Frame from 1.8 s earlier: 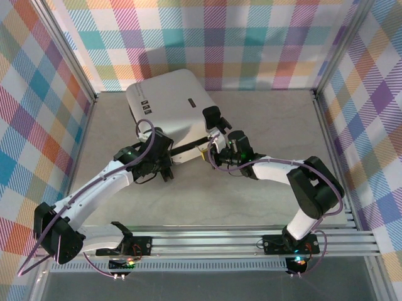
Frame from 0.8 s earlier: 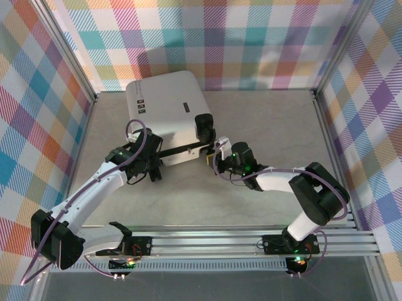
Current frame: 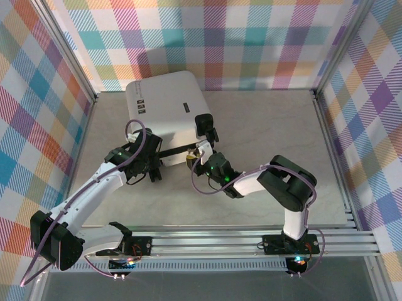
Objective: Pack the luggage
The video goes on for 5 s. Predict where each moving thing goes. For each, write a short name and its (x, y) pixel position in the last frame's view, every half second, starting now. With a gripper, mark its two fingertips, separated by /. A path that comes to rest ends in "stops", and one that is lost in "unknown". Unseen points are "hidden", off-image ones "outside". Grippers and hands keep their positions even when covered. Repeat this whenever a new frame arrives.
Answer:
white wheeled suitcase: (170, 120) (165, 119) (164, 119) (164, 119) (163, 120) stops
robot's right gripper: (188, 157)/(194, 153) (184, 152)/(190, 149) (187, 151)/(187, 151) (194, 149)/(195, 149) (209, 146)/(209, 146) (187, 159)/(192, 155) (183, 151)/(188, 148) (183, 149)/(188, 147) (185, 153)/(190, 151) stops

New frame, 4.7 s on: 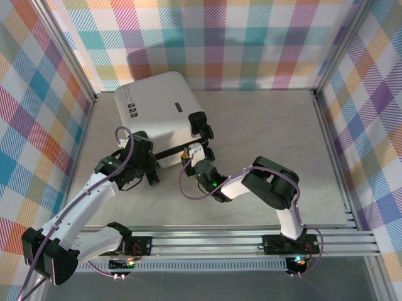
white wheeled suitcase: (161, 122) (161, 122) (161, 122) (162, 122) (168, 120) (178, 115) (182, 111) stops
robot's left gripper: (142, 164)/(150, 160) (143, 164)/(151, 160) (142, 164)/(150, 161) (140, 164)/(149, 161) (139, 157)/(147, 155) (142, 145)/(150, 144) (147, 137)/(154, 136) (144, 131)/(154, 129) (176, 126)/(191, 125) (205, 139)/(221, 139) (208, 136)/(218, 136)
robot's right gripper: (185, 153)/(190, 151) (188, 151)/(190, 150) (190, 152)/(190, 152) (204, 149)/(204, 149) (209, 151)/(209, 151) (209, 154)/(209, 153) (225, 143)/(225, 143) stops

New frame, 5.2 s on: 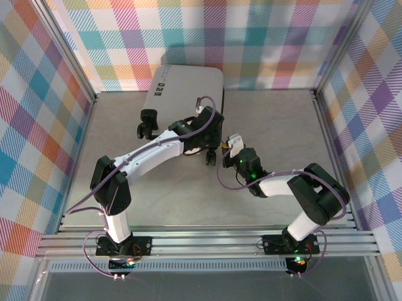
white wheeled suitcase: (183, 112) (181, 117) (178, 128) (174, 134) (176, 126) (178, 119) (178, 113) (169, 114) (163, 115) (165, 120) (166, 124)
robot's left gripper: (208, 136)/(216, 136) (202, 144)/(210, 146) (190, 162)/(199, 165) (176, 172)/(185, 175) (171, 172)/(180, 175) (168, 162)/(176, 165) (154, 138)/(162, 138) (151, 138)/(159, 138) (157, 147)/(165, 147) (171, 154)/(178, 155) (178, 160)/(185, 161)
robot's right gripper: (225, 144)/(225, 144) (226, 144)/(226, 144) (232, 130)/(232, 130) (236, 119)/(236, 119) (243, 134)/(243, 134) (249, 137)/(249, 137) (253, 136)/(253, 136) (250, 128)/(252, 128) (237, 77)/(250, 79) (214, 87)/(227, 88) (206, 90)/(219, 89)

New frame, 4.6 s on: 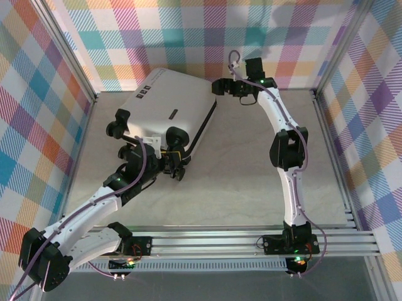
white wheeled suitcase: (165, 120) (166, 125) (165, 127) (159, 136) (158, 136) (158, 136) (158, 136) (158, 137) (164, 134) (167, 119) (174, 124)
robot's left gripper: (172, 155)/(178, 155) (178, 160)/(186, 161) (178, 162)/(185, 163) (156, 166)/(180, 168) (155, 165)/(179, 168) (146, 163)/(170, 161) (130, 162)/(154, 154) (127, 155)/(149, 144) (124, 136)/(144, 125) (128, 97)/(148, 90) (135, 99)/(157, 95)
robot's right gripper: (211, 90)/(225, 90) (206, 89)/(217, 88) (201, 94)/(210, 90) (204, 108)/(209, 105) (199, 114)/(208, 108) (197, 88)/(209, 85) (193, 93)/(203, 91) (192, 101)/(197, 97) (207, 119)/(214, 113) (198, 134)/(211, 127) (203, 150)/(217, 143)

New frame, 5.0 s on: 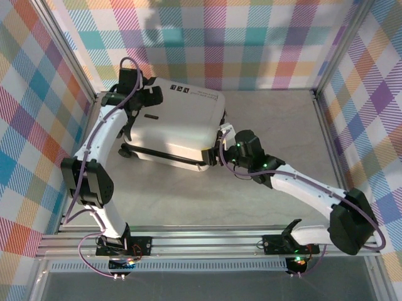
robot's left gripper: (135, 99)/(157, 95) (151, 105)/(175, 106) (160, 97)/(184, 101) (165, 106)/(187, 113) (166, 106)/(188, 113) (165, 106)/(187, 113) (165, 106)/(187, 112) (167, 106)/(189, 112) (171, 105)/(192, 110) stops
robot's right gripper: (203, 150)/(217, 143) (210, 165)/(224, 160) (197, 175)/(210, 169) (191, 172)/(202, 168) (191, 172)/(202, 168) (190, 171)/(198, 169) (195, 169)/(195, 169) (207, 168)/(207, 168) (221, 161)/(221, 161) (236, 155)/(236, 155) (218, 166)/(227, 161)

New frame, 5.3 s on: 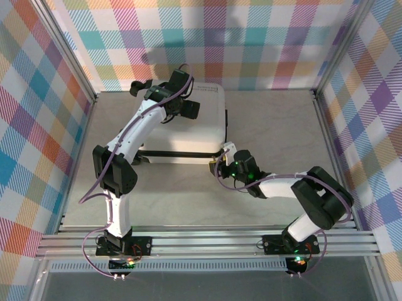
robot's left gripper: (172, 106)/(192, 112) (147, 110)/(172, 114) (135, 121)/(160, 122) (131, 126)/(155, 123) (123, 132)/(147, 127) (115, 141)/(138, 131) (112, 154)/(129, 136) (118, 145)/(127, 124) (120, 140)/(126, 120) (123, 136)/(128, 121) (124, 137)/(129, 122)
robot's right gripper: (210, 163)/(220, 158) (211, 161)/(218, 158) (215, 162)/(215, 162) (224, 154)/(224, 154) (216, 161)/(223, 158) (213, 163)/(221, 159) (213, 164)/(220, 160) (212, 164)/(219, 159) (209, 170)/(215, 164) (215, 165)/(221, 160) (209, 165)/(213, 161)

